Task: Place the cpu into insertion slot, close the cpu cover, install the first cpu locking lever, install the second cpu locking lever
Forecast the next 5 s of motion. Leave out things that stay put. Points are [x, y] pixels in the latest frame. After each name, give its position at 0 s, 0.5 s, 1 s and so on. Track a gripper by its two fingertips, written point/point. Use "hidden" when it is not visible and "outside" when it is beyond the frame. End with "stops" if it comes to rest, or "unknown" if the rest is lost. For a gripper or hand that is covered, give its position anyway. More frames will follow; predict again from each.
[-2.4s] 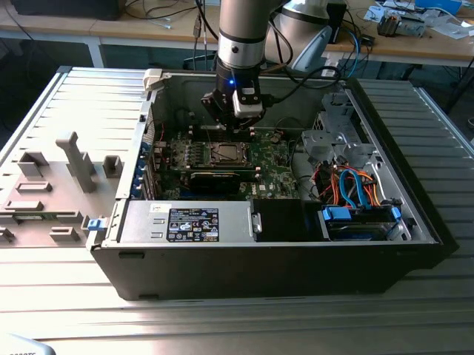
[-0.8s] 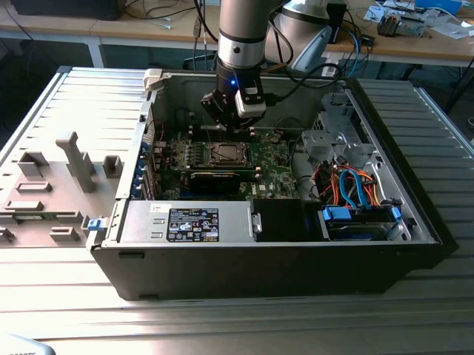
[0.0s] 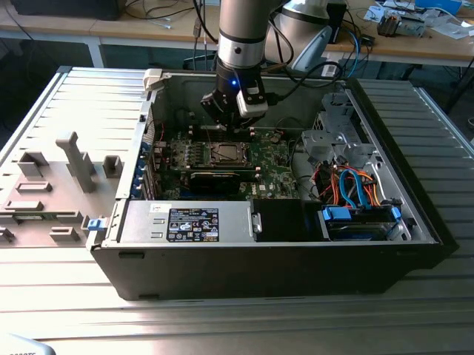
gripper: [230, 139]/[230, 139] [230, 138]/[230, 138] [230, 138]/[230, 138] [229, 138]/[229, 138] [223, 138]/[222, 138] [215, 137]/[215, 137] [212, 136]/[211, 136] [209, 132]/[209, 132] [203, 131]/[202, 131] [201, 129]/[201, 129] [201, 124]/[201, 124]

